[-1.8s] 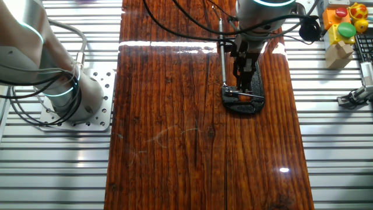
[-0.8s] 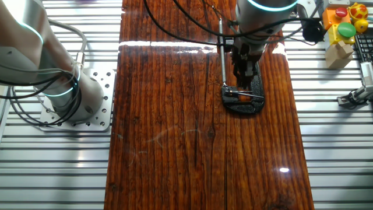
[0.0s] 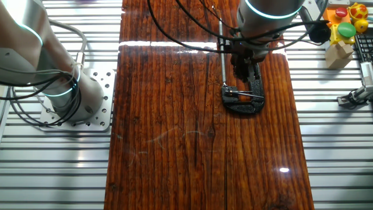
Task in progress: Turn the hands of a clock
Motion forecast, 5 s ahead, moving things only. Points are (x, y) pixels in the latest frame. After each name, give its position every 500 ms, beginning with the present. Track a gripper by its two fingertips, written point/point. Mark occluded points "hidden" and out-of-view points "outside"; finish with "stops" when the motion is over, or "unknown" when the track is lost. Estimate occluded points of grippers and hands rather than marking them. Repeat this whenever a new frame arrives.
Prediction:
gripper: (237, 77)/(237, 77) (246, 80)/(246, 80) (256, 84)/(256, 84) (259, 86)/(259, 86) (259, 88)/(259, 88) (260, 88)/(260, 88) (260, 88)/(260, 88) (259, 88)/(259, 88) (262, 91)/(262, 91) (261, 93)/(261, 93) (260, 94)/(260, 94)

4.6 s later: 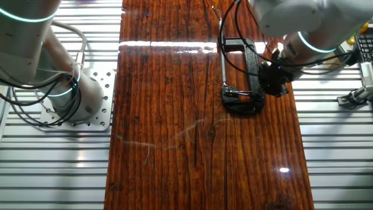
thin metal clock hand: (245, 94) (245, 94) (245, 94) (245, 95) (245, 96) (245, 97) (245, 98) (244, 99) (244, 100) (243, 101) (242, 102)
gripper: (261, 93)/(261, 93) (260, 94)/(260, 94) (259, 96)/(259, 96) (258, 97)/(258, 97) (257, 98)/(257, 98) (257, 100)/(257, 100) (256, 102)/(256, 102) (255, 103)/(255, 103) (254, 105)/(254, 105) (253, 106)/(253, 106) (251, 108)/(251, 108)

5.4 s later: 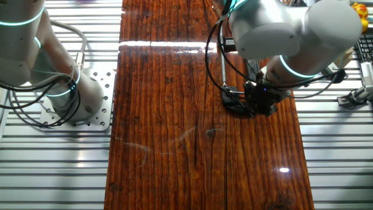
thin metal clock hand: (241, 103) (239, 104) (237, 105) (235, 106) stops
gripper: (249, 110)/(249, 110) (246, 111)/(246, 111) (244, 112)/(244, 112) (242, 113)/(242, 113) (239, 114)/(239, 114) (239, 115)/(239, 115) (238, 115)/(238, 115) (239, 114)/(239, 114) (243, 110)/(243, 110) (245, 102)/(245, 102) (244, 91)/(244, 91)

